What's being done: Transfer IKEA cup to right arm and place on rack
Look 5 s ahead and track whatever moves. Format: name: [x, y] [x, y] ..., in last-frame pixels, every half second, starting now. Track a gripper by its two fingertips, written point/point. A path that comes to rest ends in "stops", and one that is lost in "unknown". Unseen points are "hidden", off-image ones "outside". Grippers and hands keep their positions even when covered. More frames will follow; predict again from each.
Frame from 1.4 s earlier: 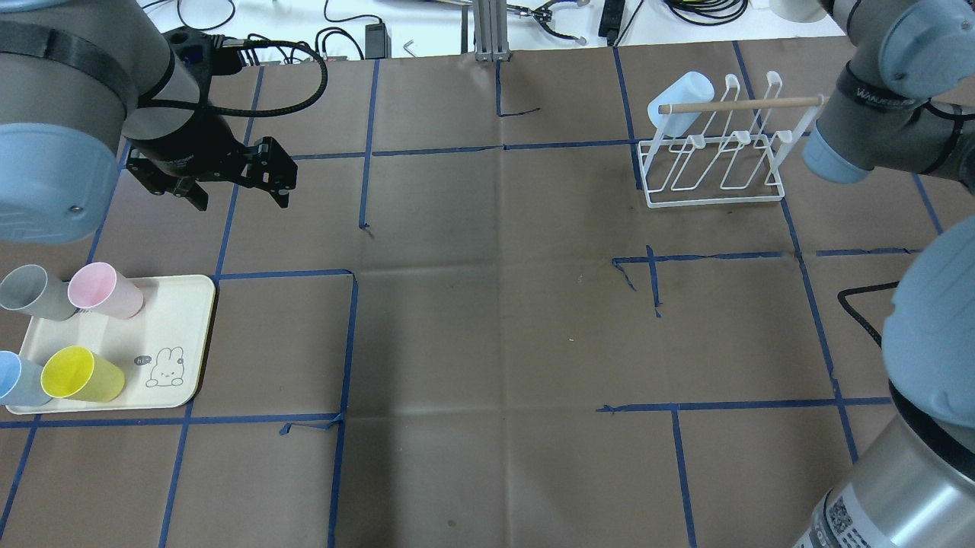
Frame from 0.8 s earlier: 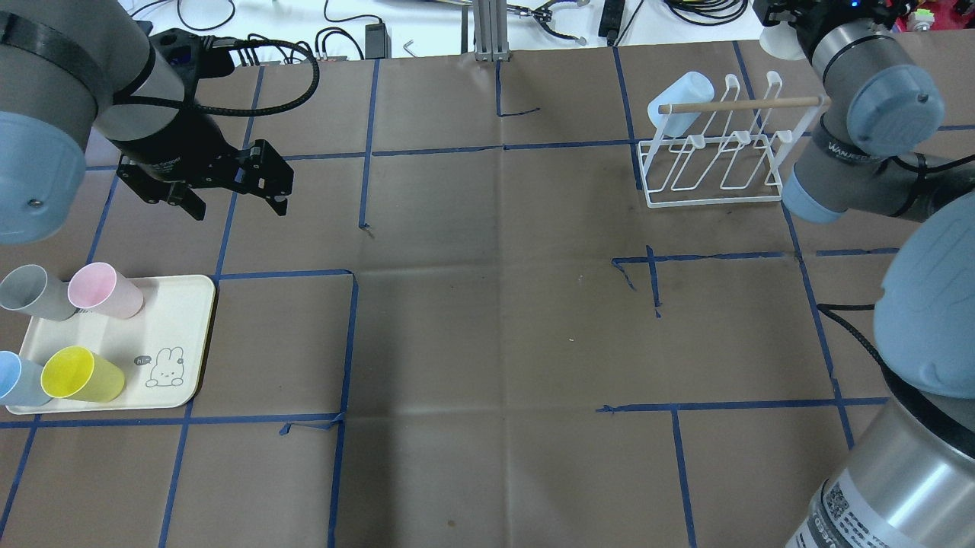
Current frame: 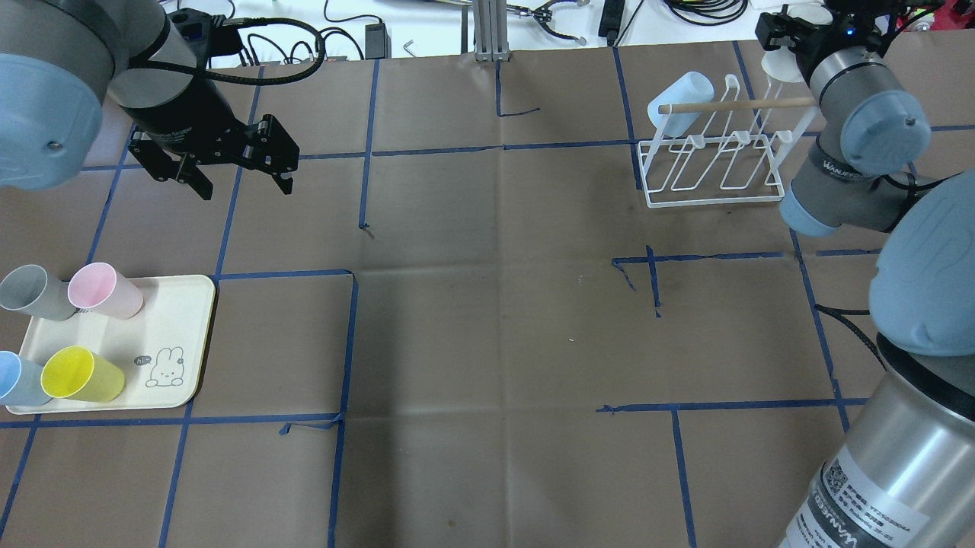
white cup: [786, 59] [782, 66] [775, 82] [770, 94] [767, 99] [764, 96] [759, 97] [759, 97] hidden hidden hidden
robot's right gripper: [783, 6]/[820, 7] [781, 10]/[818, 11] [776, 24]/[812, 25] [771, 33]/[808, 34] [764, 34]/[824, 36] [773, 11]/[836, 13] outside [713, 8]/[780, 9] [664, 74]/[732, 75] [641, 140]/[717, 145] [651, 189]/[735, 198]

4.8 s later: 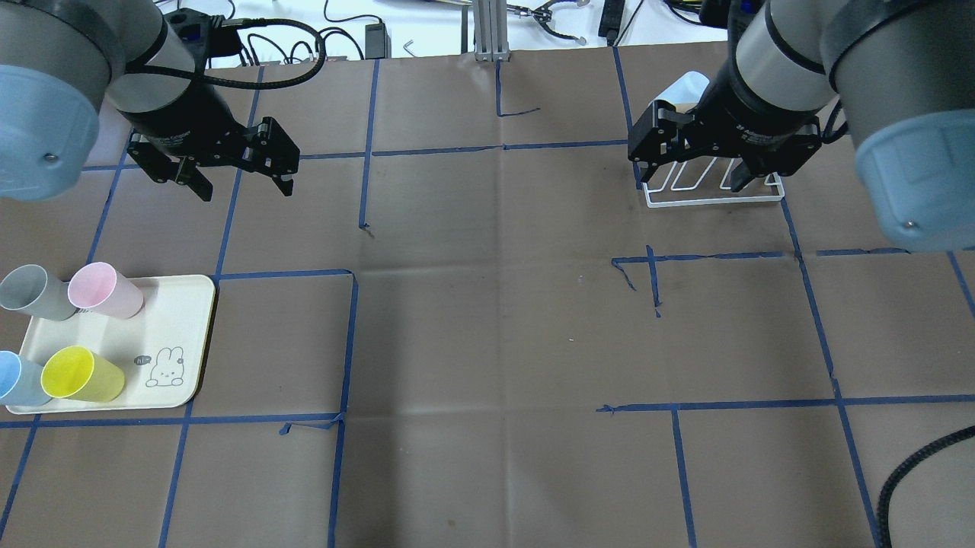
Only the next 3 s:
robot's right gripper: [645, 176]/[728, 185] [661, 183]/[747, 191] [662, 174]/[747, 182] stops

